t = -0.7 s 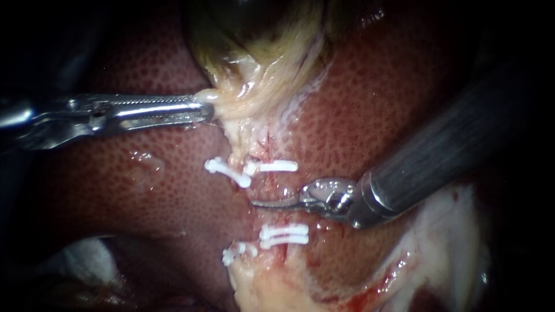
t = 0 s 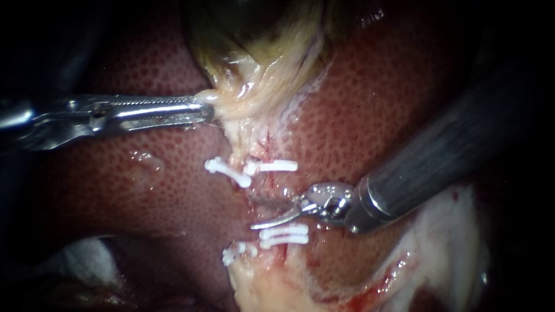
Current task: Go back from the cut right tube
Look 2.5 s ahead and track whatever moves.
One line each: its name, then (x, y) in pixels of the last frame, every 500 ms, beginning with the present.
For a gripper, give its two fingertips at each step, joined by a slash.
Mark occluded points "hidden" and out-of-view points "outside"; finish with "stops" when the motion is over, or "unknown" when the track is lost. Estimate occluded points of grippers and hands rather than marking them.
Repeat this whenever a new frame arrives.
green gallbladder: (258, 55) (258, 55) (258, 55) (259, 56) (266, 59) (273, 61)
left gripper: (212, 103)/(212, 117) (212, 102)/(212, 116) (211, 101)/(211, 115) (217, 105)/(218, 119) (241, 115)/(242, 127) (262, 119)/(264, 131)
right gripper: (253, 199)/(251, 227) (273, 199)/(274, 231) (306, 182)/(311, 220) (331, 159)/(336, 201) (335, 158)/(339, 201) (336, 159)/(339, 202)

